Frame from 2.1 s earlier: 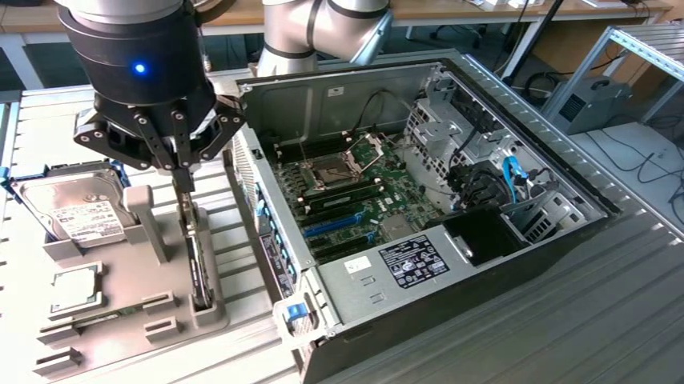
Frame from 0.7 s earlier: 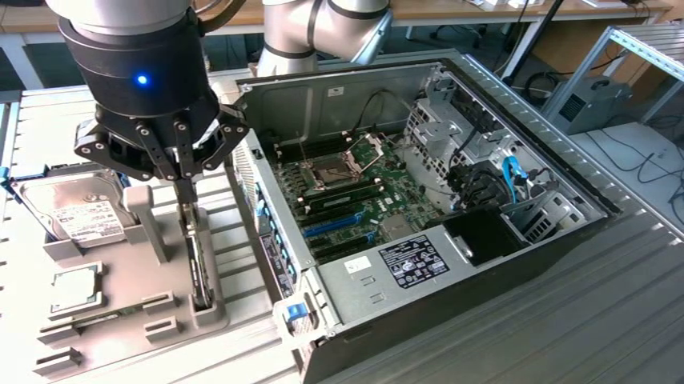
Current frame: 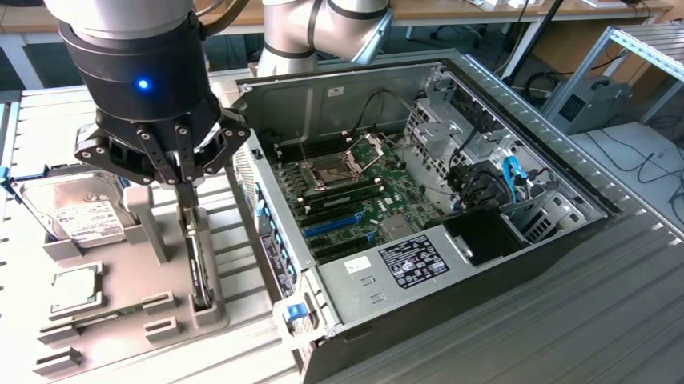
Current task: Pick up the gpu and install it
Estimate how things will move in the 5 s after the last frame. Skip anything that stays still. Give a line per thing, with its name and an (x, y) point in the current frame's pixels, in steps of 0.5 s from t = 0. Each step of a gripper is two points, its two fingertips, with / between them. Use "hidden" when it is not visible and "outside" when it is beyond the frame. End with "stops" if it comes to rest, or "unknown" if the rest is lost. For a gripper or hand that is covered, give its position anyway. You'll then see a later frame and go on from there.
gripper: (192, 201)/(191, 201) (192, 202)/(191, 202) (212, 198)/(170, 206) (210, 217)/(170, 226) (205, 222)/(167, 231) stops

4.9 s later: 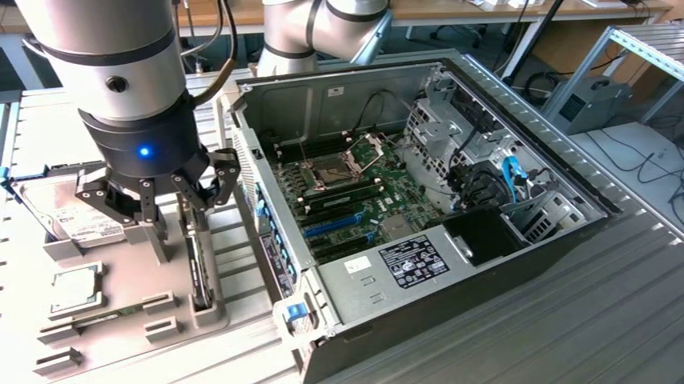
gripper: (204, 226)/(168, 234) (204, 227)/(168, 235) (205, 227)/(168, 236) (205, 227)/(169, 235) (204, 227)/(169, 235) (205, 228)/(170, 236) (205, 230)/(171, 238) (206, 234)/(173, 242) (207, 237)/(174, 244) stops

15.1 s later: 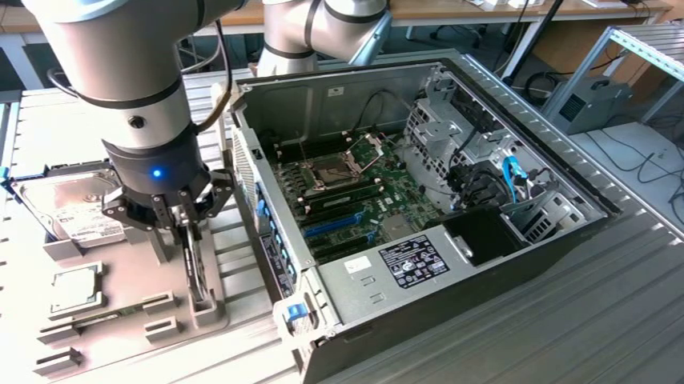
graphics card: (191, 246) (190, 246) (190, 244) (189, 243) (188, 241) (188, 239) (187, 237) (186, 235) (186, 234) stops
gripper: (197, 237)/(183, 240) (197, 235)/(182, 238) (196, 232)/(181, 236) (195, 230)/(181, 233) (195, 227)/(180, 231) (194, 225)/(179, 228) (193, 222)/(178, 225) (192, 219)/(177, 223) (191, 217)/(176, 220) stops

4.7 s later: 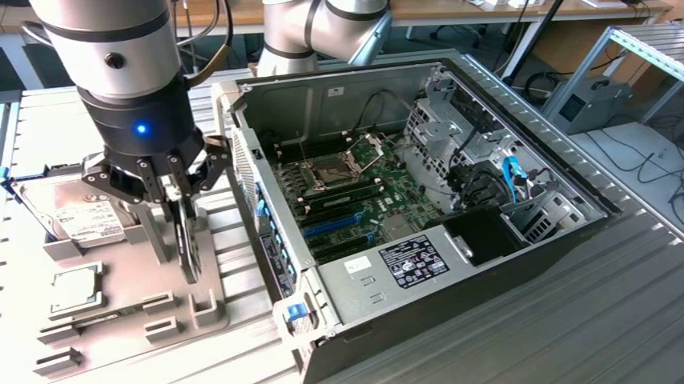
graphics card: (185, 231) (184, 229) (183, 227) (182, 225) (182, 223) (181, 221) (180, 219) (179, 217) (178, 214) stops
gripper: (190, 213)/(175, 217) (190, 211)/(174, 214) (189, 208)/(173, 212) (189, 207)/(173, 210) (188, 205)/(172, 208) (187, 202)/(171, 205) (186, 199)/(170, 202) (185, 196)/(169, 199) (185, 194)/(168, 197) (184, 191)/(167, 194) (183, 188)/(166, 191)

